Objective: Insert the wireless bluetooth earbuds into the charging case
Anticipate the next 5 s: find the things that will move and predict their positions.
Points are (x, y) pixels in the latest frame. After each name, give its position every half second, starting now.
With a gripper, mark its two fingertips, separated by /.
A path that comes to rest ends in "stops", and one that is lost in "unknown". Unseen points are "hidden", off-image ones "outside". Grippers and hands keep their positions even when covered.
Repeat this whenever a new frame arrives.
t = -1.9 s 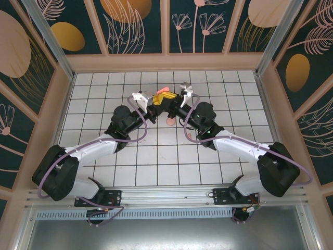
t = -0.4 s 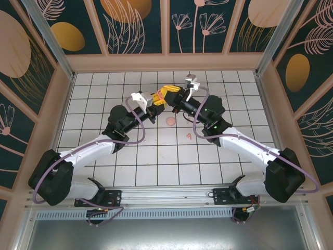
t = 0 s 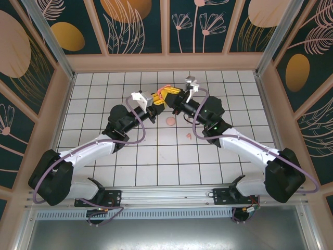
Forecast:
robot's right gripper: (164, 90)/(165, 90) (165, 90)/(166, 90) (165, 92)/(166, 91) (163, 94)/(166, 92) (161, 95)/(166, 91) (164, 92)/(174, 85) (174, 88)/(185, 84) (179, 99)/(179, 99) (169, 99)/(169, 99) (167, 97)/(167, 97) (166, 96)/(167, 96)

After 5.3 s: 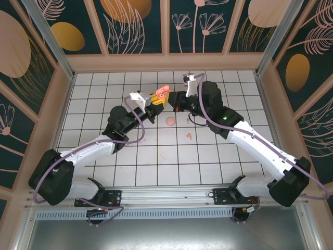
coral pink oblong charging case: (163, 92) (162, 91) (163, 92) (163, 92) (164, 95) (161, 104) (158, 115) (159, 117) (159, 116) (158, 115) (156, 115)
coral pink earbud: (166, 93) hidden hidden hidden (166, 96) (164, 105) (161, 115) (161, 118) (162, 117) (160, 115) (159, 116)
robot's left gripper: (163, 96)/(165, 99) (163, 96)/(165, 98) (163, 97)/(166, 99) (163, 97)/(166, 99) (163, 98)/(165, 101) (159, 111)/(161, 113) (156, 119)/(158, 122) (157, 120)/(159, 123) (158, 120)/(160, 123) (157, 117)/(159, 120) (155, 118)/(157, 120)
robot's right gripper: (168, 95)/(168, 95) (165, 91)/(165, 91) (162, 92)/(162, 92) (164, 92)/(164, 92) (169, 91)/(169, 91) (188, 105)/(191, 105) (195, 121)/(206, 125) (196, 124)/(208, 129) (193, 128)/(205, 133) (186, 132)/(197, 131) (186, 135)/(195, 133)

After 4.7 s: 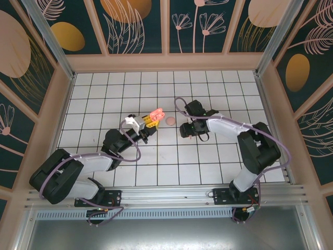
coral pink oblong charging case: (157, 115) (156, 115) (156, 115) (156, 115) (156, 114) (158, 111) (162, 103) stops
coral pink earbud: (160, 116) (158, 116) (158, 116) (158, 116) (159, 115) (160, 112) (164, 104) stops
coral pink earbud: (189, 136) hidden hidden hidden hidden hidden hidden hidden (166, 95) stops
robot's left gripper: (156, 118)/(158, 121) (155, 118)/(157, 120) (155, 118)/(157, 121) (155, 118)/(157, 121) (154, 119)/(157, 121) (157, 114)/(159, 117) (162, 106)/(164, 109) stops
robot's right gripper: (184, 133)/(194, 131) (186, 137)/(194, 134) (187, 136)/(193, 134) (187, 137)/(191, 136) (185, 129)/(189, 128) (179, 89)/(184, 87) (170, 84)/(174, 81) (167, 91)/(170, 88) (167, 95)/(170, 93) stops

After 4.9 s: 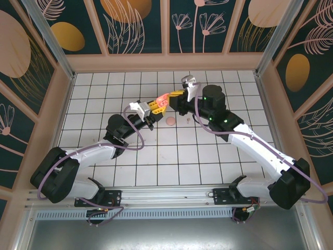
coral pink earbud: (166, 96) hidden hidden hidden hidden hidden (164, 104) (165, 103) (165, 102) (165, 100) (166, 102)
robot's right gripper: (168, 97)/(171, 95) (167, 97)/(169, 95) (166, 99)/(170, 97) (165, 101)/(169, 98) (164, 102)/(169, 98) (165, 102)/(171, 97) (166, 103)/(174, 97) (167, 104)/(176, 98) (169, 106)/(178, 100) (171, 109)/(181, 101) (187, 93)/(197, 90)

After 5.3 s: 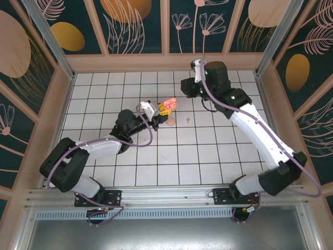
robot's left gripper: (169, 107)/(170, 110) (170, 111)/(172, 114) (172, 113)/(174, 115) (168, 107)/(170, 109) (170, 106)/(171, 106) (171, 104)/(173, 103) (162, 101)/(168, 100) (152, 87)/(161, 86) (139, 83)/(154, 83) (123, 84)/(139, 81) (112, 92)/(130, 89)
robot's right gripper: (182, 83)/(185, 82) (171, 91)/(171, 91) (180, 108)/(180, 108) (198, 114)/(199, 114) (199, 124)/(202, 124) (199, 121)/(206, 124) (197, 120)/(208, 123) (195, 121)/(206, 125) (179, 120)/(190, 122) (166, 117)/(177, 116) (165, 118)/(176, 116)

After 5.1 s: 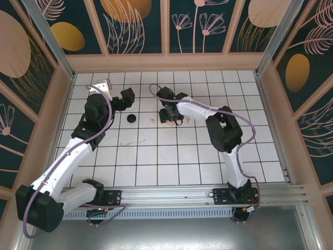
round pale pink charging case: (171, 121) (173, 121) (173, 121) (172, 121) (172, 121) (171, 122) (170, 115) (167, 104) (164, 102) (161, 101) (162, 99)
robot's left gripper: (111, 92)/(129, 89) (105, 94)/(124, 89) (106, 95)/(124, 90) (108, 95)/(126, 90) (111, 96)/(128, 91) (118, 100)/(134, 96) (135, 110)/(145, 109) (154, 111)/(159, 110) (158, 107)/(161, 106) (161, 103)/(164, 102) (163, 100)/(164, 100)
robot's right gripper: (165, 119)/(176, 117) (168, 120)/(178, 118) (168, 121)/(178, 119) (168, 119)/(178, 119) (168, 119)/(178, 120) (169, 120)/(176, 121) (170, 108)/(177, 110) (165, 98)/(171, 103) (162, 97)/(168, 102) stops

